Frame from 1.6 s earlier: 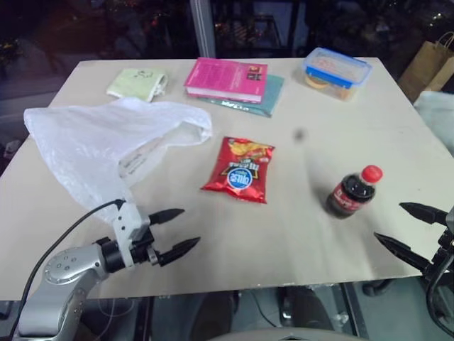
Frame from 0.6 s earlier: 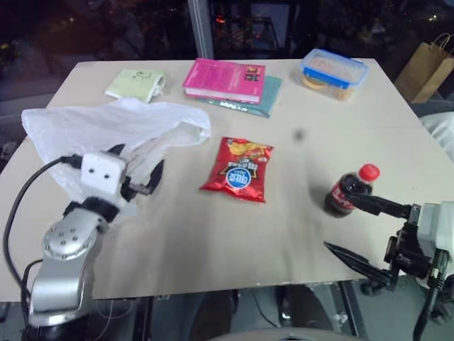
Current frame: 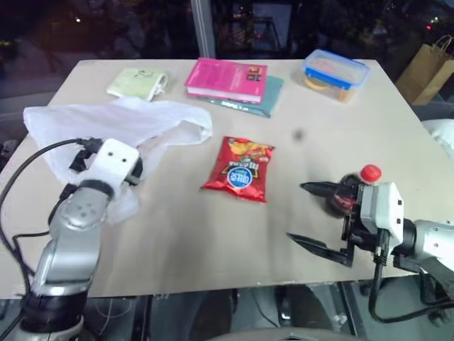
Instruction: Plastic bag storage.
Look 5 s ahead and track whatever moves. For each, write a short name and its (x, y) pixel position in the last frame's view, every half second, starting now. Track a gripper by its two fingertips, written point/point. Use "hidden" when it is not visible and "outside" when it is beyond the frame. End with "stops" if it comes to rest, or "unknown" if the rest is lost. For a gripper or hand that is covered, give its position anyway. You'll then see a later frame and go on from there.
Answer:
white plastic bag: (108, 146) (113, 145) (119, 144) (122, 144) (123, 146) (120, 147) (118, 148) (119, 147) (127, 137) (142, 126) (160, 124)
red chip bag: (240, 170) (238, 170) (235, 169) (234, 169) (235, 169) (231, 168) (227, 169) (226, 169) (233, 165) (232, 165) (231, 169)
cola bottle with red cap: (352, 193) (349, 192) (346, 190) (345, 189) (345, 189) (343, 188) stops
left gripper: (101, 141)/(140, 159) (116, 129)/(142, 141) (131, 117)/(143, 122) (142, 114)/(146, 116) (144, 120)/(148, 123) (144, 122)/(147, 125) (144, 125)/(147, 127) (145, 121)/(149, 124) (149, 102)/(153, 104) (166, 89)/(169, 92) (191, 92)/(195, 95)
right gripper: (286, 233)/(299, 185) (272, 220)/(282, 175) (258, 206)/(266, 165) (246, 195)/(254, 165) (234, 190)/(239, 193) (236, 183)/(240, 188) (235, 187)/(238, 190) (233, 191)/(236, 194) (241, 187)/(244, 190) (244, 191)/(247, 193) (244, 192)/(246, 194)

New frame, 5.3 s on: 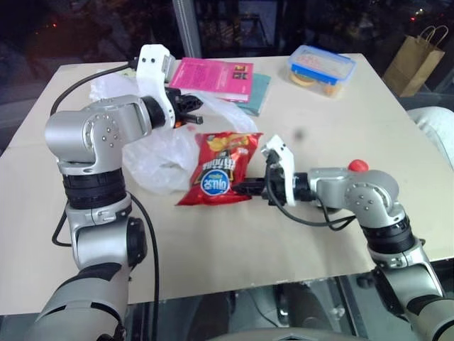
white plastic bag: (167, 128) (178, 133) (189, 139) (193, 141) (196, 147) (208, 144) (209, 144) (209, 143) (202, 142) (198, 145) (194, 150)
red chip bag: (221, 169) (221, 157) (222, 146) (216, 133) (219, 134) (226, 137) (228, 138) (228, 138) (223, 136) (216, 133) (209, 131)
cola bottle with red cap: (340, 187) (340, 187) (340, 187) (340, 187) (340, 187) (345, 190) (345, 190) (345, 186) (261, 158) hidden hidden
left gripper: (199, 100)/(203, 103) (213, 111)/(216, 113) (227, 121)/(230, 124) (228, 123)/(231, 125) (212, 107)/(216, 109) (231, 110)/(235, 112) (237, 111)/(241, 113) (237, 110)/(240, 112) (231, 103)/(235, 105) (226, 114)/(230, 116) (222, 129)/(225, 132)
right gripper: (231, 188)/(234, 190) (226, 173)/(229, 175) (221, 159)/(224, 160) (215, 143)/(222, 139) (233, 152)/(257, 134) (312, 127)/(353, 96) (331, 191)/(357, 167) (336, 199)/(357, 181) (251, 171)/(271, 154) (222, 156)/(240, 140) (213, 144)/(230, 130)

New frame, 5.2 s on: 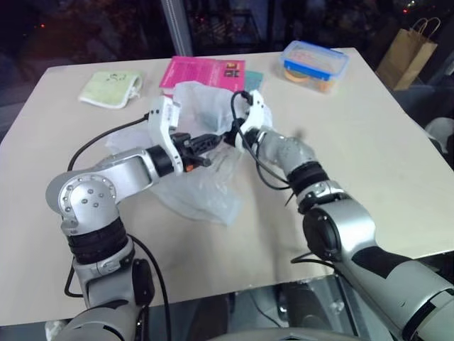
white plastic bag: (193, 151) (194, 147) (193, 144) (194, 145) (194, 145) (196, 146) (196, 145) (196, 139) (209, 107) (239, 52) (268, 81)
red chip bag: (206, 131) (207, 130) (207, 130) (208, 131) (209, 131) (204, 131) (209, 130) hidden (216, 125) hidden hidden
cola bottle with red cap: hidden hidden hidden (210, 154) (214, 156) (214, 166) (220, 164) (221, 163) (233, 154) hidden hidden
left gripper: (220, 136)/(223, 138) (217, 125)/(221, 127) (209, 115)/(212, 117) (208, 117)/(211, 119) (211, 121)/(214, 124) (201, 129)/(205, 133) (211, 220)/(217, 232) (235, 176)/(239, 178) (209, 97)/(214, 99) outside outside
right gripper: (210, 139)/(226, 126) (225, 130)/(245, 115) (236, 125)/(261, 110) (244, 144)/(270, 129) (255, 116)/(279, 98) (271, 114)/(275, 111) (273, 115)/(277, 112) (277, 118)/(281, 115) (282, 108)/(286, 106) outside outside

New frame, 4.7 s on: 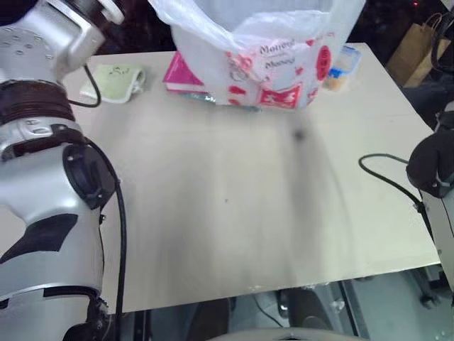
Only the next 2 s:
white plastic bag: (259, 44) (274, 105) (280, 138) (280, 145) (283, 146)
left gripper: outside (215, 139)/(219, 141) (211, 158)/(214, 160) (196, 174)/(206, 177) (182, 175)/(197, 183)
right gripper: outside (328, 166)/(331, 166) (333, 181)/(336, 179) (332, 199)/(348, 187) (333, 211)/(358, 188)

